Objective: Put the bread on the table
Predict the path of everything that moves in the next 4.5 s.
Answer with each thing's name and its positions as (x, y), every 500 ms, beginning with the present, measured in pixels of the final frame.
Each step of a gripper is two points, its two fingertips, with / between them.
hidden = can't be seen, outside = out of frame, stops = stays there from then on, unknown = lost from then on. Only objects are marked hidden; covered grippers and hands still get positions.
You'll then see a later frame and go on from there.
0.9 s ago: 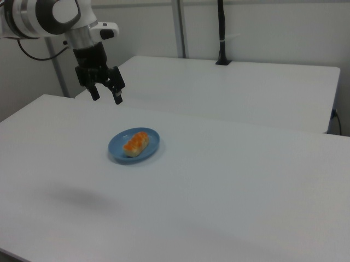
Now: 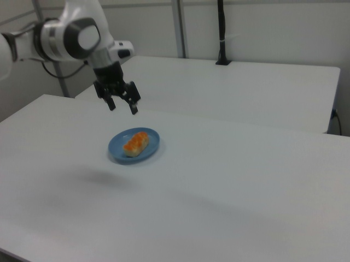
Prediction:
orange-topped bread roll: (136, 144) (136, 144) (136, 144) (122, 139) (104, 131) (93, 130) (91, 135) (89, 140) stops
gripper: (135, 114)/(115, 110) (144, 140)/(125, 136) (145, 146)/(128, 141) (141, 146)/(132, 143) (117, 129)/(112, 127) (89, 136)/(83, 135) (94, 141)/(81, 138) (101, 117)/(84, 116) (124, 105)/(102, 104) (123, 98)/(100, 94)

